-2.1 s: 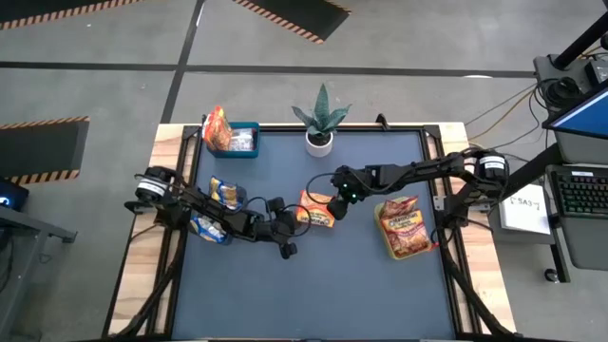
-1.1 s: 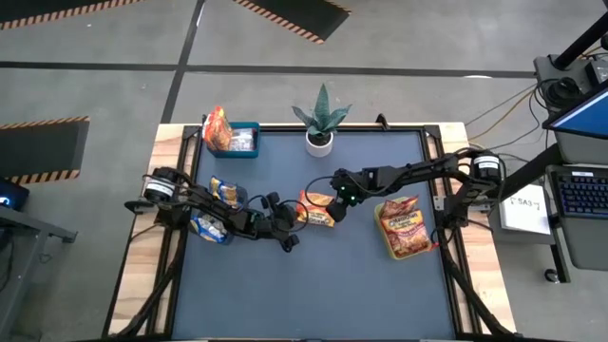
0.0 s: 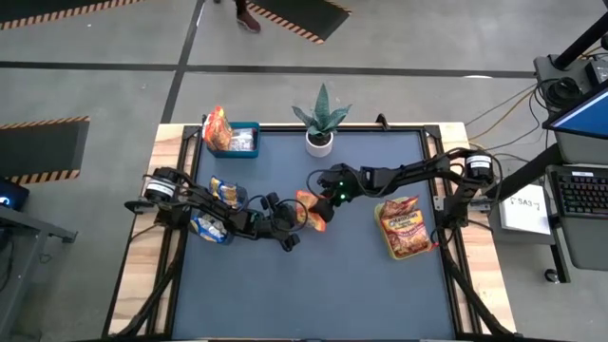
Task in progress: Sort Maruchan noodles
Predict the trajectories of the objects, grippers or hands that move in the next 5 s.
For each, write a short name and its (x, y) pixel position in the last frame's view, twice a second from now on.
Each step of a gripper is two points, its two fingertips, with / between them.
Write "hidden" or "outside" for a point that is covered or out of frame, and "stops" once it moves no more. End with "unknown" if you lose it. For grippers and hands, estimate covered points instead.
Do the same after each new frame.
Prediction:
orange Maruchan noodle packet: (312, 210) (311, 212) (311, 213) (315, 217) (320, 223) (321, 224) (322, 225) (317, 219) (294, 190) (270, 162) (249, 142)
robot's left gripper: (297, 215)/(297, 215) (298, 216)/(298, 216) (293, 214)/(293, 214) (296, 220)/(296, 220) (299, 222)/(301, 234) (305, 218)/(308, 233) (313, 223)/(315, 232) (313, 224)/(314, 230) (309, 219)/(310, 225) (269, 175)/(273, 180) (233, 138)/(238, 140)
robot's right gripper: (308, 211)/(313, 201) (309, 208)/(312, 203) (310, 213)/(311, 208) (314, 215)/(314, 209) (323, 225)/(322, 218) (323, 226)/(322, 219) (323, 227)/(322, 219) (322, 228)/(321, 216) (327, 227)/(326, 209) (334, 215)/(334, 196) (332, 215)/(332, 197)

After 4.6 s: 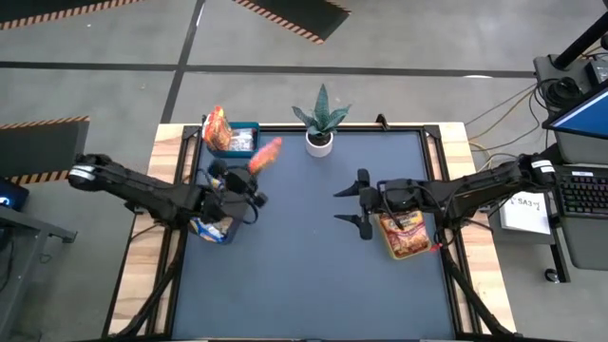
orange Maruchan noodle packet: (265, 156) (246, 139) (230, 125) (229, 129) (229, 130) (228, 130) (228, 130) (228, 130) (231, 129) (253, 135) (253, 133)
robot's left gripper: (258, 165)/(263, 169) (228, 134)/(234, 136) (225, 133)/(231, 134) (226, 133)/(233, 135) (228, 130)/(236, 132) (223, 116)/(232, 118) (221, 117)/(230, 119) (225, 118)/(226, 118) (226, 108)/(226, 108) (230, 117)/(232, 118) (241, 130)/(245, 133)

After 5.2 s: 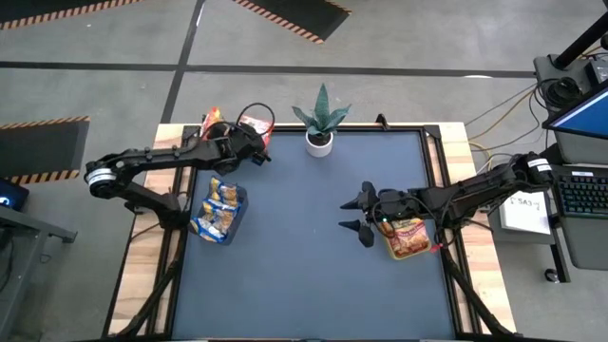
orange Maruchan noodle packet: (254, 132) (254, 132) (253, 132) (253, 132) (251, 132) (248, 131) (248, 129) (243, 125) (232, 125) (229, 125) (224, 126)
robot's left gripper: (242, 133)/(248, 137) (248, 141)/(260, 147) (260, 142)/(269, 151) (264, 143)/(272, 152) (263, 137)/(272, 145) (255, 133)/(262, 138) (257, 134)/(258, 134) (246, 126)/(246, 126) (230, 122)/(230, 122) (227, 122)/(227, 122) (216, 123)/(221, 124)

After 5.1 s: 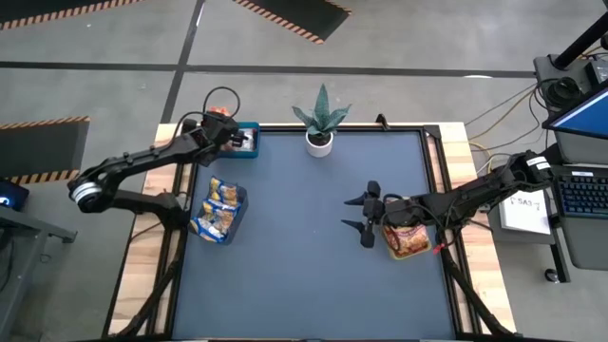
orange Maruchan noodle packet: (223, 126) (225, 127) (227, 128) (234, 130) (249, 136) stops
robot's left gripper: (215, 123)/(220, 124) (219, 132)/(227, 135) (246, 189)/(250, 195) (247, 202)/(247, 203) (245, 198)/(245, 198) (241, 190)/(241, 190) (231, 189)/(231, 189) (231, 189)/(231, 189) (236, 195)/(236, 195) stops
robot's right gripper: (341, 220)/(343, 205) (339, 216)/(341, 200) (339, 212)/(340, 196) (359, 201)/(360, 185) (372, 191)/(375, 175) (372, 197)/(373, 180) (379, 197)/(380, 180) (384, 196)/(385, 180) (388, 192)/(390, 176) (386, 184)/(391, 170) (385, 187)/(389, 175)

